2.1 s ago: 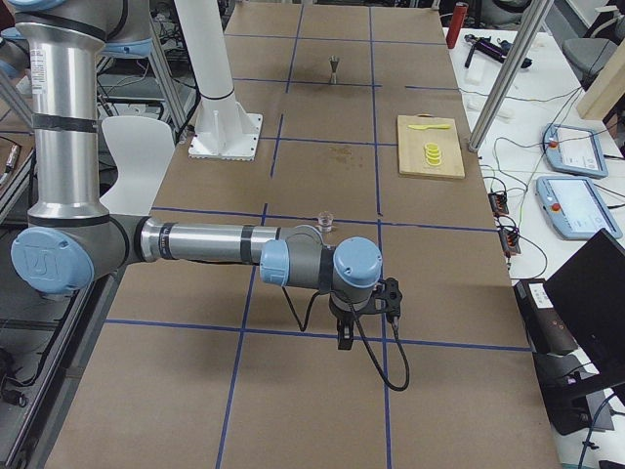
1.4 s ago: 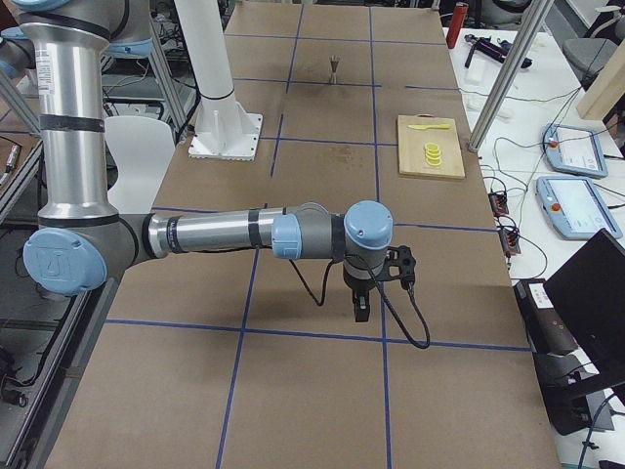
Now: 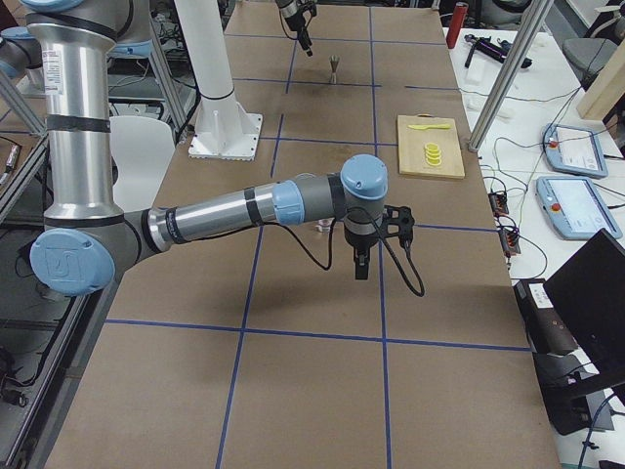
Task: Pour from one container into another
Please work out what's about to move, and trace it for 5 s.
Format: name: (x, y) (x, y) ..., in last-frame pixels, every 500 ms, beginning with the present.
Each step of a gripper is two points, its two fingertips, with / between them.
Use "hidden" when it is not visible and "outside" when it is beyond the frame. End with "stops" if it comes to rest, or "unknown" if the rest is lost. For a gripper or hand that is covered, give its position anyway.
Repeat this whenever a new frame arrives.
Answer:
metal jigger: (334, 70) (334, 70) (334, 70) (334, 70) (334, 70) (334, 70) (334, 68) (334, 66) (334, 63) (337, 60) (339, 57)
robot's left gripper: (308, 50)/(308, 60) (312, 62)/(314, 72) (321, 67)/(324, 78) (325, 71)/(329, 81) (330, 71)/(334, 79) (334, 68)/(338, 76) (334, 70)/(338, 78) (336, 72)/(338, 76) (337, 69)/(338, 71) (341, 63)/(342, 65) (343, 64)/(343, 66)
robot's right gripper: (361, 244)/(361, 276) (350, 210)/(348, 240) (338, 195)/(334, 223) (329, 184)/(323, 210) (321, 185)/(316, 210) (313, 185)/(307, 209) (303, 184)/(296, 207) (300, 186)/(293, 209) (299, 188)/(291, 211) (295, 190)/(288, 212) (304, 196)/(299, 218)

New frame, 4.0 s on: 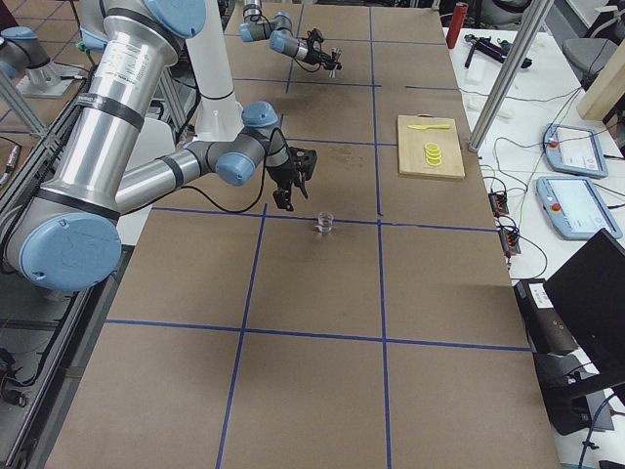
robot's right gripper: (299, 188)/(291, 211) (295, 190)/(288, 212) (304, 195)/(299, 218) (309, 206)/(307, 228) (317, 207)/(317, 228) (323, 213)/(323, 232) (324, 220)/(324, 239) (324, 218)/(325, 237) (326, 218)/(327, 236) (331, 216)/(332, 231) (332, 216)/(334, 230)

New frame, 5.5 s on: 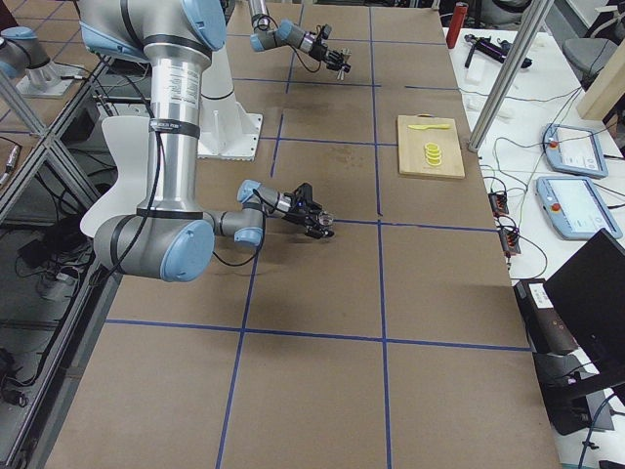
small clear glass cup: (325, 222) (326, 221) (327, 219) (328, 218) (337, 201) (346, 183) (355, 165) (354, 140) (353, 115) stops
metal jigger: (344, 64) (344, 64) (344, 64) (344, 64) (342, 75) (341, 86) (339, 97) (336, 106) (333, 115) (332, 119) (331, 121)
robot's left gripper: (347, 72)/(347, 74) (347, 72)/(347, 74) (347, 72)/(347, 74) (348, 72)/(347, 74) (348, 76)/(347, 78) (348, 93)/(347, 95) (344, 107)/(343, 109) (342, 115)/(340, 117) (337, 124)/(335, 127) (335, 130)/(332, 132) (336, 134)/(333, 136)
robot's right gripper: (332, 221)/(334, 235) (333, 219)/(335, 232) (334, 219)/(336, 231) (335, 218)/(337, 228) (341, 205)/(343, 216) (350, 189)/(354, 198) (361, 162)/(367, 169) (361, 127)/(368, 132) (357, 115)/(364, 120) stops

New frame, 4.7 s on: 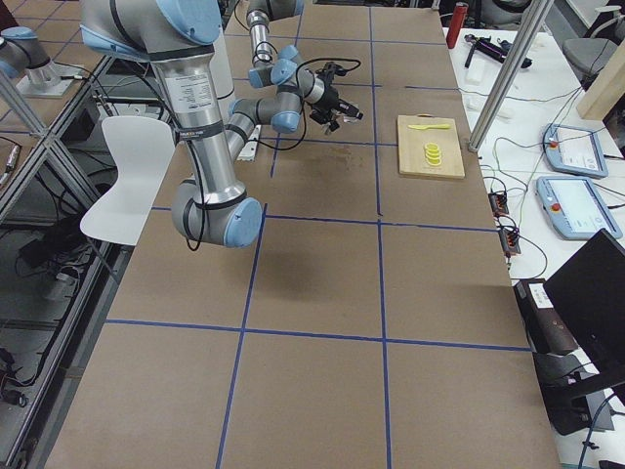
robot's right gripper: (354, 115)/(362, 118) (353, 116)/(361, 118) (352, 115)/(361, 115) (351, 114)/(361, 113) (348, 114)/(357, 112) (347, 114)/(356, 110) (345, 114)/(354, 109) (345, 113)/(354, 108) (347, 113)/(355, 106) (350, 109)/(358, 102) (350, 109)/(358, 102)

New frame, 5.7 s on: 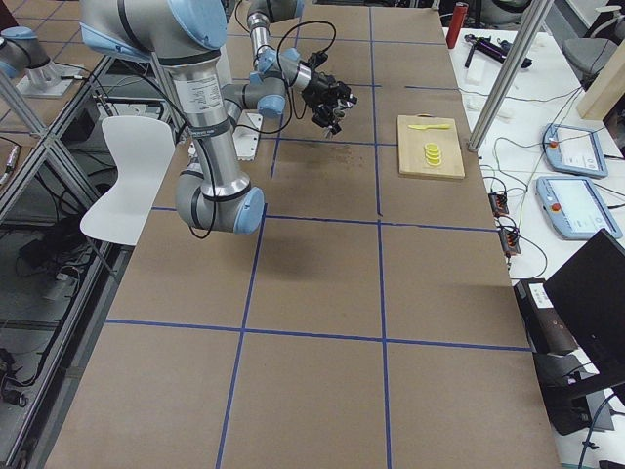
small clear glass cup: (346, 104) (352, 105) (358, 106) (362, 119) (365, 142) (364, 164) (361, 184) (357, 205) (355, 213) (354, 212) (350, 211)
metal jigger: (331, 123) (335, 120) (340, 118) (346, 106) (353, 87) (357, 71) (357, 58) (357, 44) (353, 44) (347, 54) (345, 58)
robot's left gripper: (337, 135)/(334, 137) (340, 133)/(337, 135) (344, 130)/(341, 132) (351, 119)/(349, 121) (358, 97)/(356, 99) (359, 76)/(358, 78) (357, 58)/(357, 60) (360, 44)/(361, 46) (358, 49)/(359, 51) (350, 61)/(351, 63) (347, 67)/(347, 69)
robot's right gripper: (349, 107)/(357, 103) (354, 105)/(361, 103) (364, 106)/(370, 106) (372, 117)/(376, 122) (373, 136)/(376, 144) (373, 170)/(376, 181) (370, 187)/(373, 198) (365, 212)/(365, 224) (365, 211)/(364, 224) (364, 209)/(363, 223) (359, 207)/(359, 221)

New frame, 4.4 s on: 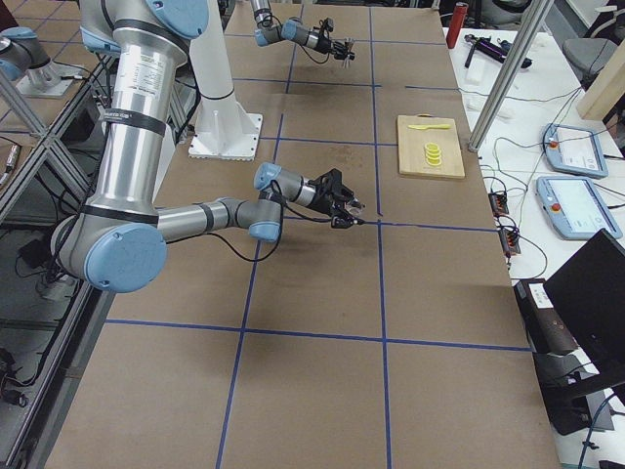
small clear glass cup: (355, 212) (350, 211) (347, 210) (345, 213) (343, 215) (342, 216) (341, 217) (340, 221) (337, 225) (332, 230) (331, 231)
metal jigger: (348, 53) (345, 57) (343, 62) (342, 65) stops
robot's left gripper: (351, 59)/(352, 61) (347, 66)/(347, 68) (346, 69)/(346, 71) (346, 72)/(346, 75) (345, 73)/(345, 77) (343, 69)/(342, 80) (337, 69)/(334, 81) (327, 65)/(322, 76) (322, 59)/(316, 69) (321, 53)/(314, 62) (322, 50)/(315, 59)
robot's right gripper: (364, 209)/(364, 223) (360, 207)/(359, 221) (356, 207)/(356, 220) (354, 210)/(353, 223) (352, 212)/(352, 225) (351, 213)/(351, 226) (350, 215)/(350, 228) (350, 219)/(350, 231) (347, 225)/(347, 238) (339, 228)/(340, 240) (338, 229)/(339, 240)

